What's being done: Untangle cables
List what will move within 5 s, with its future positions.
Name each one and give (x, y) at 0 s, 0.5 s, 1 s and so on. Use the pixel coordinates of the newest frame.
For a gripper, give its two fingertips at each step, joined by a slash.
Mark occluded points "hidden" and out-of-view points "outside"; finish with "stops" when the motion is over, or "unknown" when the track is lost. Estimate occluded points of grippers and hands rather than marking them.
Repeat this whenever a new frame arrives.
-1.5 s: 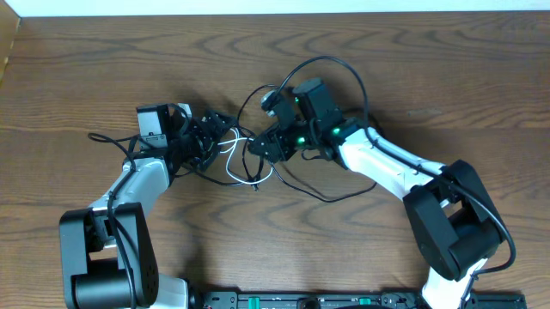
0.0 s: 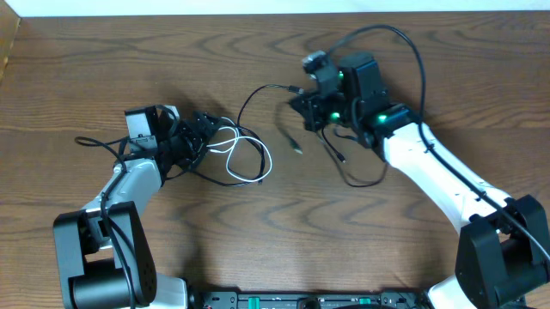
short black cable: (337, 148) (378, 146) (418, 144) (442, 143) (439, 141) (437, 139) (462, 136) (491, 142) stops
robot's left gripper: (207, 147)/(222, 121) (207, 148)/(222, 121) (206, 149)/(221, 122) (205, 148)/(221, 123) (205, 148)/(222, 123) (205, 148)/(222, 123) (205, 148)/(222, 123) (202, 146)/(220, 122) (190, 144)/(213, 122) (162, 159)/(188, 132) (160, 156)/(179, 137)
robot's right gripper: (289, 102)/(289, 102) (362, 126)/(362, 126) (447, 115)/(447, 115) (494, 74)/(494, 75) (439, 109)/(474, 118) (401, 146)/(433, 147) (436, 141)/(436, 141) (441, 129)/(463, 133) (398, 107)/(435, 108) (293, 119)/(323, 101) (239, 162)/(255, 142)

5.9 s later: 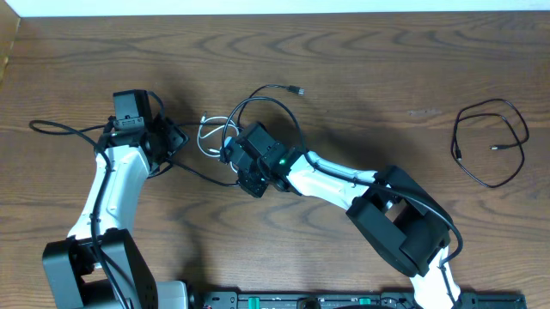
white cable: (235, 149) (239, 152) (291, 191) (327, 215) (328, 215) (328, 215) (328, 220) (343, 154) (423, 119) (480, 123) (490, 129)
robot's right gripper: (240, 177)/(240, 177) (224, 145)/(224, 145) (265, 93)/(265, 93) (345, 85)/(362, 75) (324, 173)/(351, 159) (309, 216)/(338, 202) (329, 225)/(329, 225) (346, 143)/(346, 143) (448, 85)/(448, 85) (524, 97)/(524, 97) (482, 96)/(520, 115)

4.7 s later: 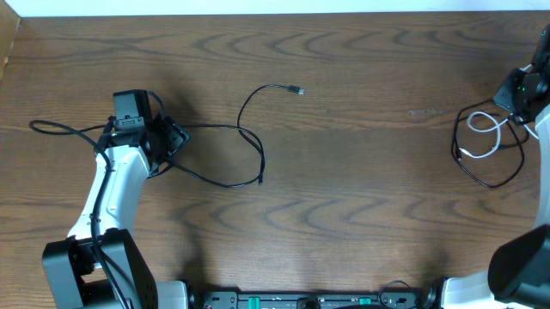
white cable: (498, 127) (485, 130) stops
long black cable: (234, 141) (234, 141) (234, 141) (234, 141) (234, 140) (239, 135) (257, 118) (315, 105) (374, 93) (420, 98) (440, 118)
robot's left gripper: (157, 157)/(180, 135) (157, 157)/(180, 135) (167, 147)/(170, 145) (168, 147)/(169, 145) (168, 147)/(169, 146) (168, 147)/(169, 145) (168, 147)/(169, 145) (168, 147)/(169, 145) (168, 147)/(169, 145) (167, 147)/(170, 145) (161, 153)/(176, 139)
robot's right gripper: (520, 100)/(520, 100) (462, 98)/(498, 117) (382, 101)/(382, 101) (286, 116)/(287, 115) (238, 145)/(256, 130) (254, 137)/(254, 137) (272, 81)/(272, 81) (338, 48)/(338, 48) (423, 58)/(423, 58) (430, 68)/(465, 75) (423, 74)/(468, 84)

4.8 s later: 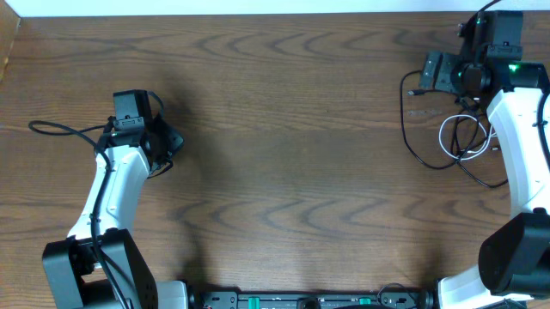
robot's left gripper: (164, 150)/(173, 142) (175, 146)/(197, 131) (181, 148)/(214, 129) (181, 148)/(214, 129) (178, 145)/(212, 126) (182, 130)/(219, 123) (190, 157)/(228, 159) (191, 179)/(229, 181) (186, 184)/(225, 186) (177, 173)/(220, 177) (177, 173)/(218, 176)

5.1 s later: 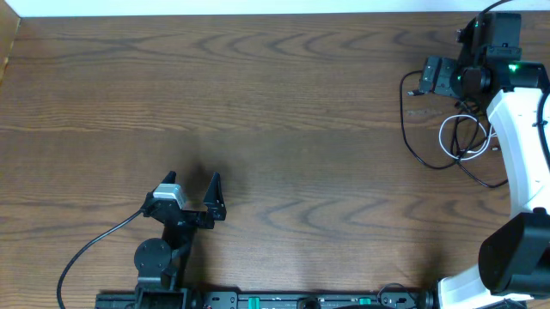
robot's right gripper: (423, 76)/(468, 85) (423, 76)/(468, 85) (423, 76)/(468, 85) (424, 76)/(468, 85) (460, 52)/(516, 63) (484, 80)/(548, 91) (456, 153)/(513, 164) (433, 196)/(483, 205) (435, 178)/(485, 185) (433, 162)/(482, 167) (426, 169)/(472, 175)

